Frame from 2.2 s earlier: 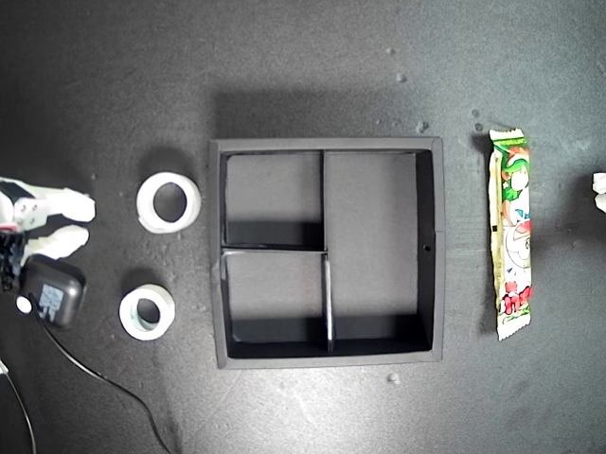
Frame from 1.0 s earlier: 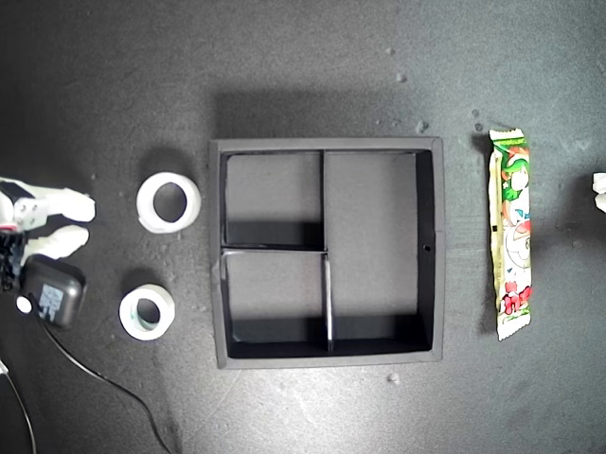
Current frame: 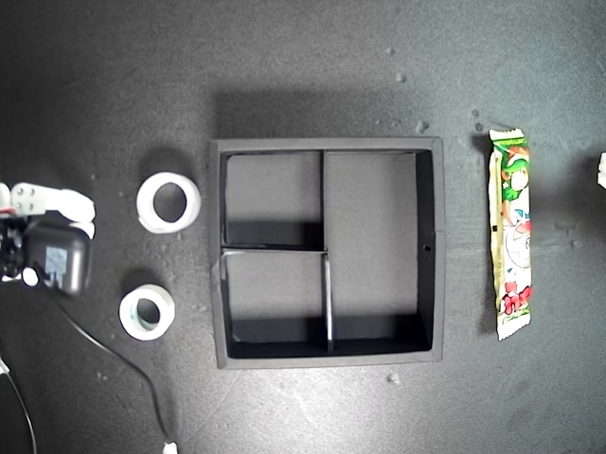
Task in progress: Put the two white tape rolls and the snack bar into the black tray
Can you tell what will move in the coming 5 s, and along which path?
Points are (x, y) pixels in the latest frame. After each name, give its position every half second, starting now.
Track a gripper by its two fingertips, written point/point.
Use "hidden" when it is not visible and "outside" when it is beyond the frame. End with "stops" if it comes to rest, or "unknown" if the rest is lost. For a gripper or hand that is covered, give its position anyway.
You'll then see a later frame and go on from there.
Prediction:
large white tape roll: (169, 202) (169, 202) (169, 202) (169, 202) (169, 202) (169, 202) (167, 202) (159, 198) (151, 195) (149, 204) (187, 207)
colourful wrapped snack bar: (511, 234) (511, 234) (511, 234) (511, 234) (512, 234) (513, 234) (513, 233) (513, 232) (512, 230) (522, 229) (465, 262)
robot's left gripper: (89, 223)/(89, 223) (88, 230)/(91, 218) (85, 229)/(93, 206) (97, 233)/(114, 208) (116, 244)/(137, 222) (131, 238)/(153, 219) (138, 222)/(158, 204) (147, 214)/(152, 210) (135, 214)/(138, 212) (131, 223)/(134, 221) (167, 223)/(170, 221)
robot's right gripper: (604, 179)/(604, 179) (581, 169)/(582, 160) (596, 152)/(593, 114) (568, 197)/(538, 165) (570, 220)/(535, 191) (550, 221)/(515, 193) (531, 228)/(503, 207) (518, 224)/(501, 211) (524, 220)/(512, 211) (525, 215)/(512, 206) (434, 246)/(419, 240)

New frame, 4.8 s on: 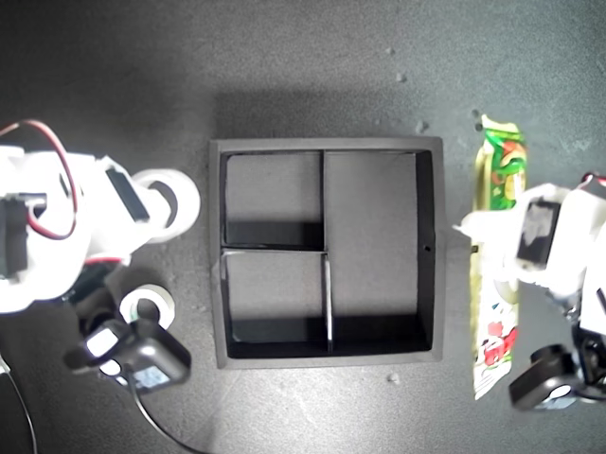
large white tape roll: (162, 206) (224, 209) (269, 212) (262, 209) (247, 205) stops
colourful wrapped snack bar: (497, 254) (416, 274) (397, 289) (371, 276) (345, 260) stops
robot's left gripper: (144, 223)/(147, 221) (200, 227)/(203, 225) (240, 238)/(243, 237) (239, 228)/(246, 224) (224, 227)/(242, 215) (183, 208)/(202, 193) (84, 279)/(92, 267) (94, 312)/(108, 293) (98, 340)/(114, 325) (113, 342)/(130, 327) (122, 330)/(139, 316)
robot's right gripper: (489, 239)/(475, 232) (399, 265)/(384, 260) (386, 277)/(372, 270) (393, 275)/(365, 262) (401, 267)/(358, 247) (464, 226)/(439, 207) (570, 215)/(570, 214) (601, 226)/(601, 226) (590, 222)/(590, 222) (582, 215)/(582, 214) (586, 218)/(586, 218)

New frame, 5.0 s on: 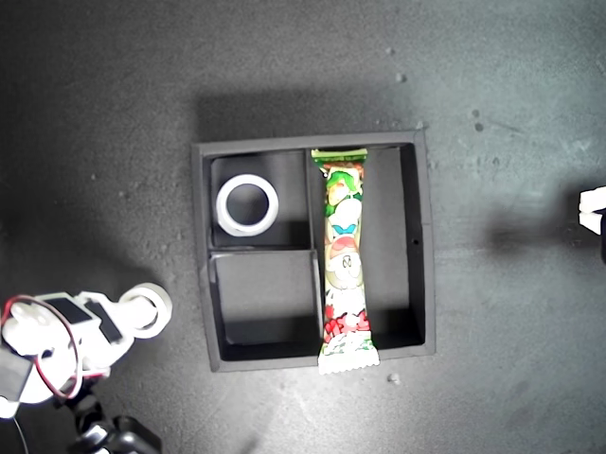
small white tape roll: (144, 310) (134, 303) (142, 300) (218, 310) (276, 316) (267, 308) (252, 305) stops
robot's left gripper: (122, 330)/(139, 316) (131, 316)/(135, 311) (113, 319)/(115, 317) (194, 325)/(196, 323) (264, 337)/(266, 335) (243, 330)/(247, 326) (240, 331)/(258, 313) (216, 327)/(234, 310) (78, 240)/(78, 239) (79, 230)/(79, 229) (90, 225)/(90, 224)
robot's right gripper: (586, 218)/(586, 218) (603, 229)/(603, 228) outside stops

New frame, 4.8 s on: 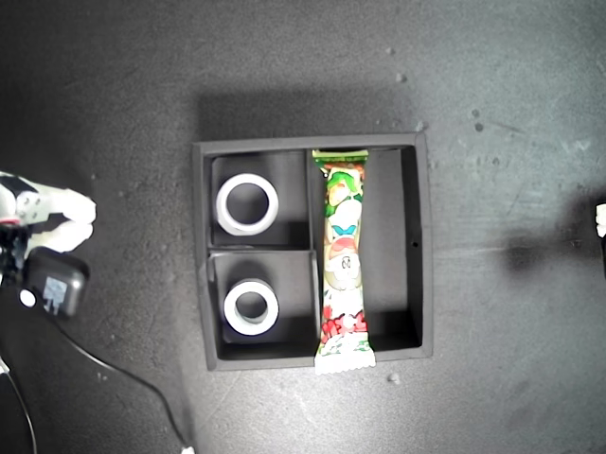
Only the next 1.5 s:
robot's left gripper: (91, 227)/(91, 227) (79, 224)/(79, 224) (78, 223)/(79, 218) (78, 223)/(79, 218)

